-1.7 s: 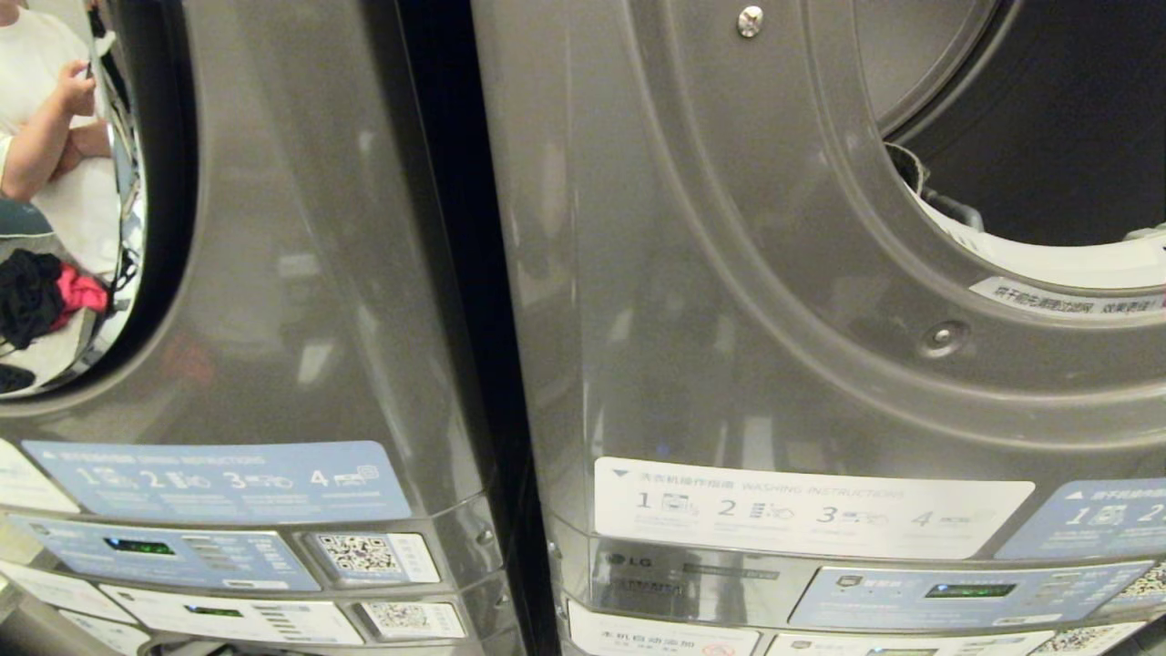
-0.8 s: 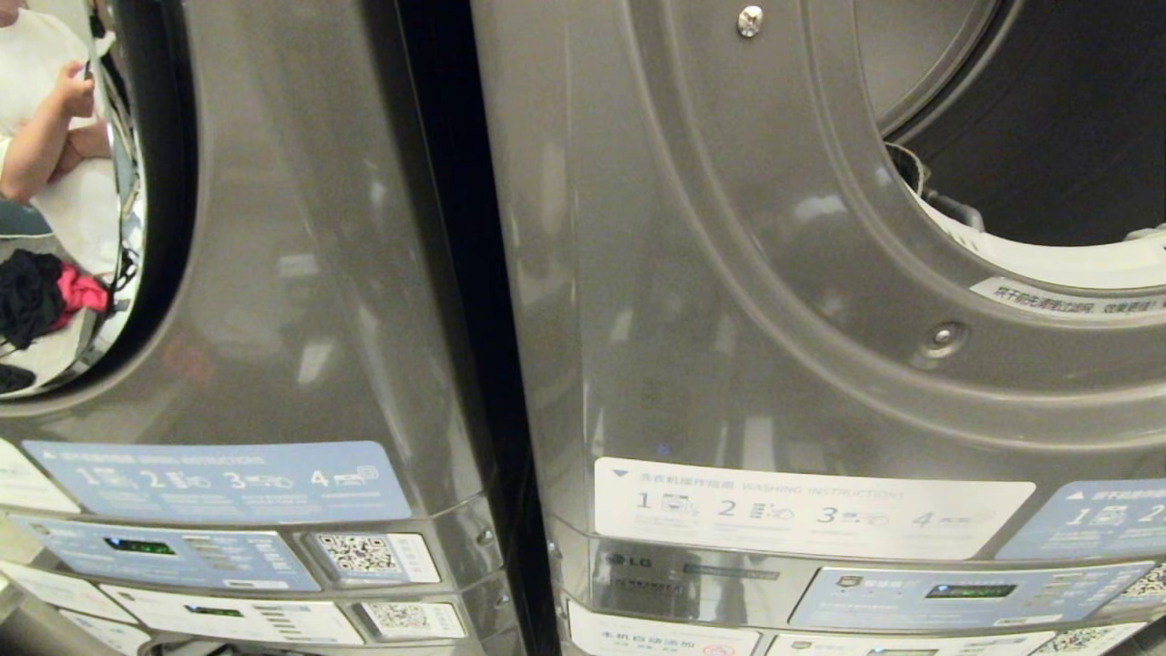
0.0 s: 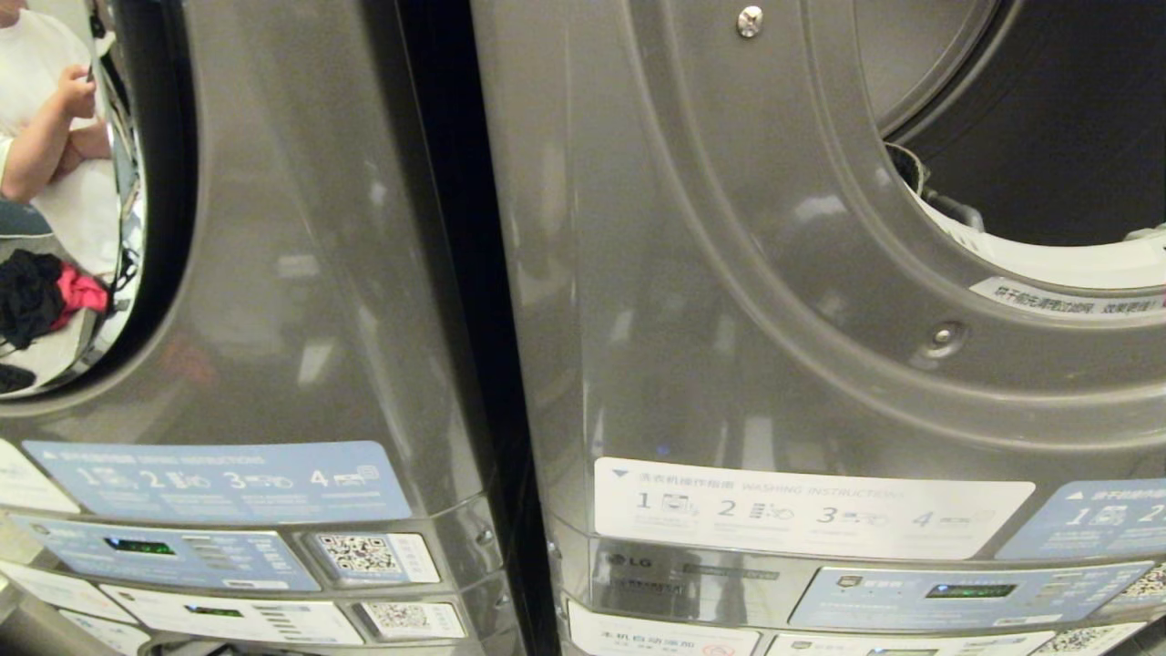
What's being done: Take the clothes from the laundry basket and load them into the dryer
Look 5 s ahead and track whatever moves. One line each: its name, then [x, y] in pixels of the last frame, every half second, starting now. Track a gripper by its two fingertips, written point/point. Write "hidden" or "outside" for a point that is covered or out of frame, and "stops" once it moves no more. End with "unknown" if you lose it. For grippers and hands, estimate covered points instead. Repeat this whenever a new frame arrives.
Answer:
round glass dryer door: hidden hidden hidden hidden hidden hidden [1116, 125] [1070, 132] [1027, 137] [982, 144] [944, 151]

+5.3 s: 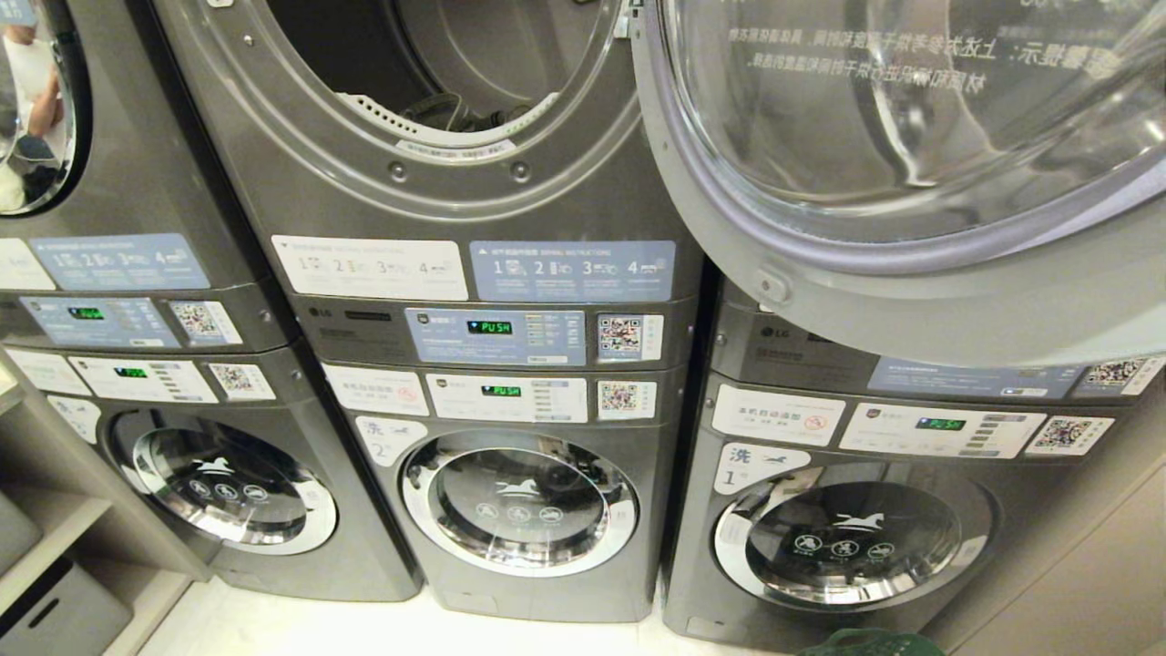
round glass dryer door: [925, 155] [925, 155] [925, 155] [925, 156] [920, 166] [910, 176] [900, 186] [854, 188] [538, 159] [339, 147] [281, 125]
right gripper: outside outside outside outside outside outside outside [1031, 333]/[1035, 315] [646, 129]/[652, 114] [376, 121]/[386, 109] [298, 148]/[309, 138]

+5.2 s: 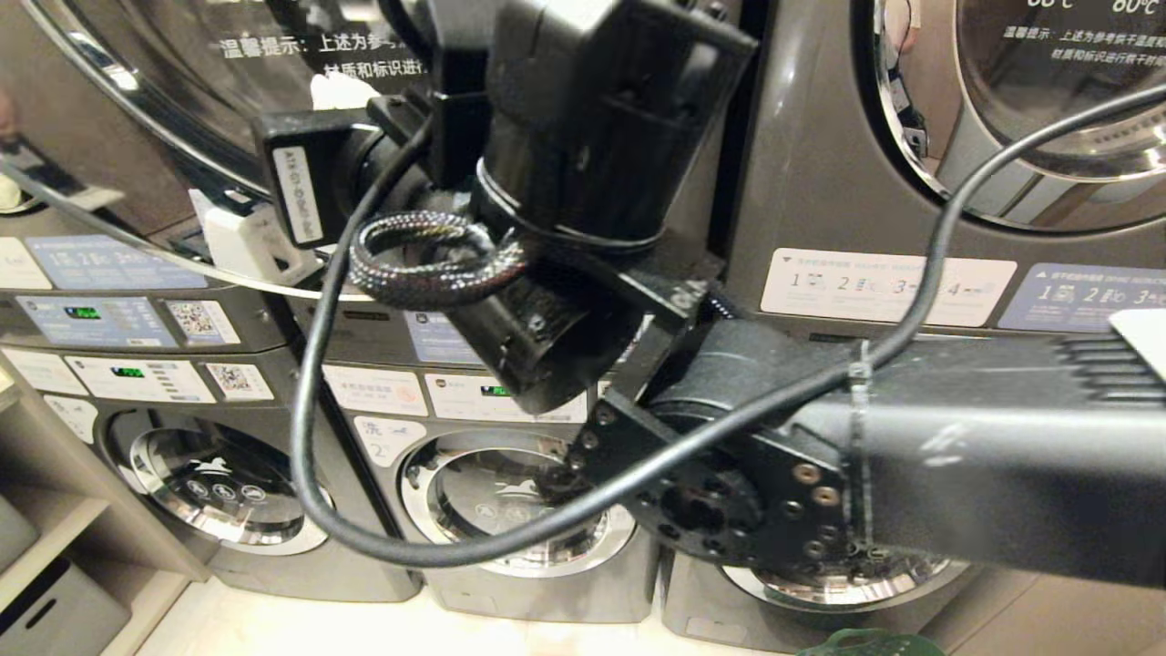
round glass dryer door: [301, 113] [313, 110] [313, 109] [313, 109] [309, 118] [299, 146] [283, 197] [271, 241] [270, 259] stops
right gripper: [328, 160]/[339, 151] [647, 270]/[657, 257] [959, 406]/[969, 395] [1088, 554]/[1099, 541] outside outside outside outside outside outside outside

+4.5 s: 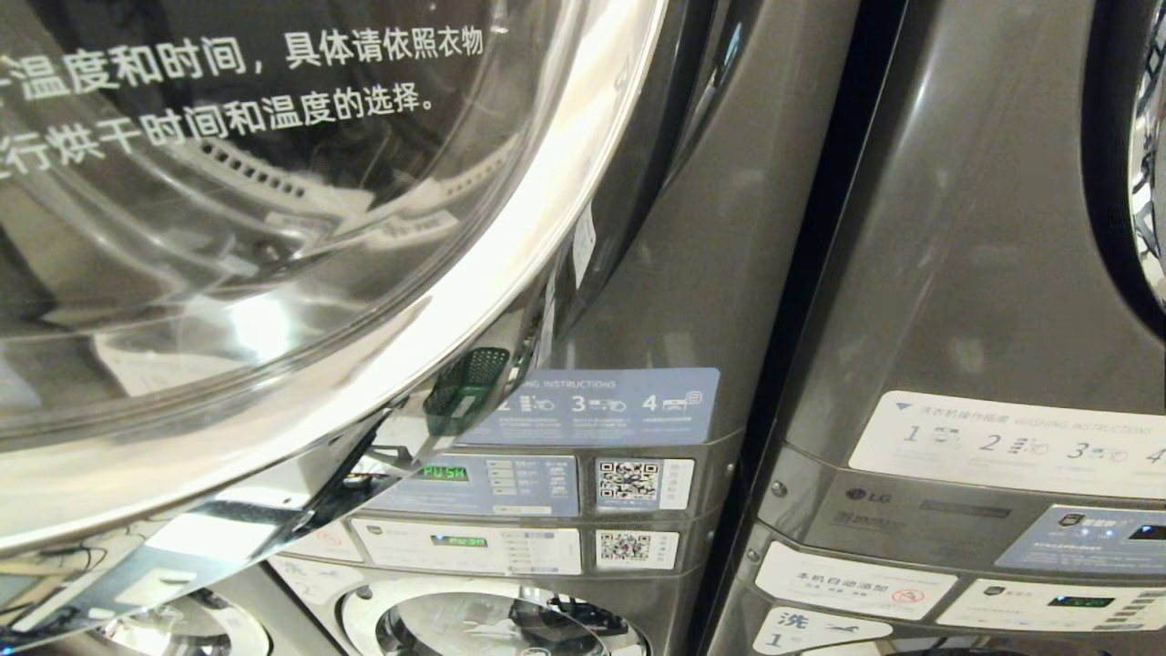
round glass dryer door: [270, 259] [270, 259] [270, 259] [270, 259] [276, 234] [286, 206] [304, 176] [326, 146] [341, 134] stops

